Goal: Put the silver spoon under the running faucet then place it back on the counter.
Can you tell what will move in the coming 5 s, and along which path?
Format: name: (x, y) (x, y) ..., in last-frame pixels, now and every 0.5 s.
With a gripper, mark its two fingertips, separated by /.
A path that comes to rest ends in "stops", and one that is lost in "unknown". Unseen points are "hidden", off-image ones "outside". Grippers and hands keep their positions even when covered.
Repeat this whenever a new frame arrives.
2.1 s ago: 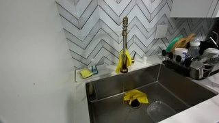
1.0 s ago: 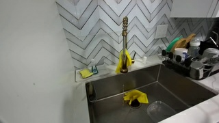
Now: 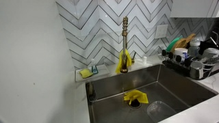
silver spoon: hidden hidden hidden (196, 59) (175, 58) (160, 63) (150, 67) (143, 69) (139, 70) (135, 72) (131, 73)
gripper: outside outside (203, 58)/(202, 58) (200, 57)/(199, 57) (178, 57)/(177, 56) (160, 62)/(159, 62) (155, 65)/(153, 65) (143, 69)/(142, 69) (140, 69)/(139, 69) (134, 71)/(134, 71) (132, 73)/(131, 72)

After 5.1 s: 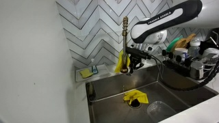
silver spoon: (130, 73) (129, 74) (127, 74) (127, 74) (130, 76) (141, 77) (150, 73) (155, 73) (170, 76) (178, 76) (186, 81)
gripper: (132, 73)/(131, 73) (130, 74)/(130, 73) (129, 74)/(128, 74) (129, 74)/(128, 73) (131, 75)/(130, 75) (143, 78)/(142, 77) (155, 72)/(154, 72) (156, 72)/(155, 72) (174, 75)/(173, 75) (182, 75)/(181, 75) (188, 79)/(187, 79)

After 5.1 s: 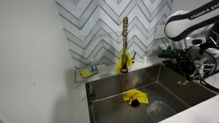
silver spoon: (187, 81) (195, 81) (199, 77) (202, 72) (205, 69) (205, 76) (207, 80) (211, 82) (215, 85) (216, 86) (217, 87)
gripper: (190, 80)/(189, 80) (204, 82)/(202, 82) (209, 60)/(207, 60) (209, 44)/(208, 44) (214, 62)/(213, 62) (209, 75)/(208, 74) (210, 77)/(209, 77) (212, 76)/(211, 76) outside outside outside

